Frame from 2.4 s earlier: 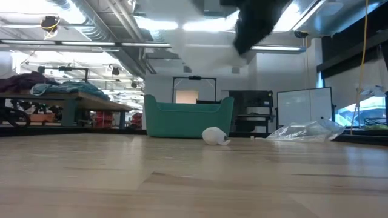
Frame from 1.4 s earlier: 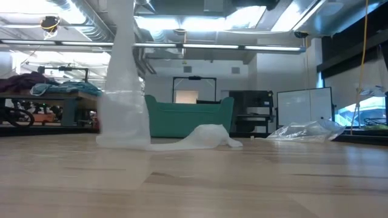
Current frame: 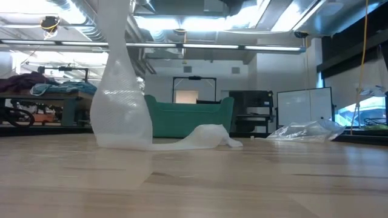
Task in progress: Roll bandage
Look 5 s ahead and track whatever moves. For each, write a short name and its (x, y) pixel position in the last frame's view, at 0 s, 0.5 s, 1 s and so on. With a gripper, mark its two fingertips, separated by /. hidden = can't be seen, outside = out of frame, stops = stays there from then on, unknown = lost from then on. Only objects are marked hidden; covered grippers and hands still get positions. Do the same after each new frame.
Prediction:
white gauze bandage strip: (136, 105) (136, 105) (136, 105) (137, 105) (135, 97) (143, 87) (160, 78) (178, 67) (155, 69) (157, 76) (160, 77)

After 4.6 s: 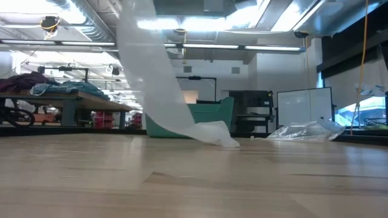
white gauze bandage strip: (159, 78) (161, 77) (177, 77) (193, 50) (180, 40) (151, 53) (122, 67) (118, 68) (126, 78) (150, 76) (153, 74)

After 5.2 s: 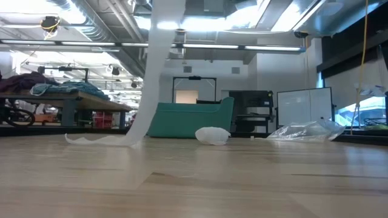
white gauze bandage strip: (151, 74) (147, 88) (157, 82) (180, 66) (258, 79) (330, 91) hidden (162, 31) (186, 47) (186, 52) (187, 57)

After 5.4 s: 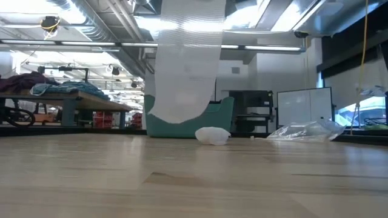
white gauze bandage strip: (187, 61) (190, 57) (197, 55) (203, 53) (209, 51) (209, 51) hidden hidden hidden (244, 11) (229, 24)
robot's right gripper: outside outside outside outside/(282, 0) outside/(229, 35) outside outside outside (247, 0)/(247, 0) (249, 33)/(251, 33) (248, 27)/(251, 33)

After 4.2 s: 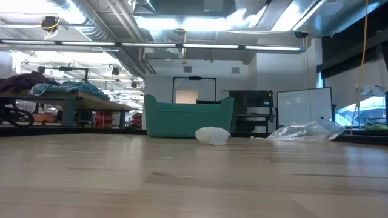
white gauze bandage strip: (247, 7) (241, 13) (221, 31) (224, 20) (186, 69) (189, 78) (184, 78) (165, 81) (137, 84) (124, 82) (132, 73)
robot's right gripper: (252, 17)/(253, 16) (247, 29)/(251, 31) (255, 30)/(257, 35) (259, 14)/(259, 27) (256, 10)/(259, 25) outside outside outside outside outside outside

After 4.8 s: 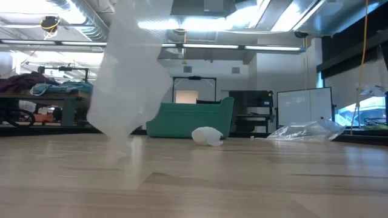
white gauze bandage strip: (130, 75) (135, 71) (140, 69) (132, 72) (134, 76) (130, 77) (120, 81) (118, 82) (118, 81) (141, 81) (169, 80)

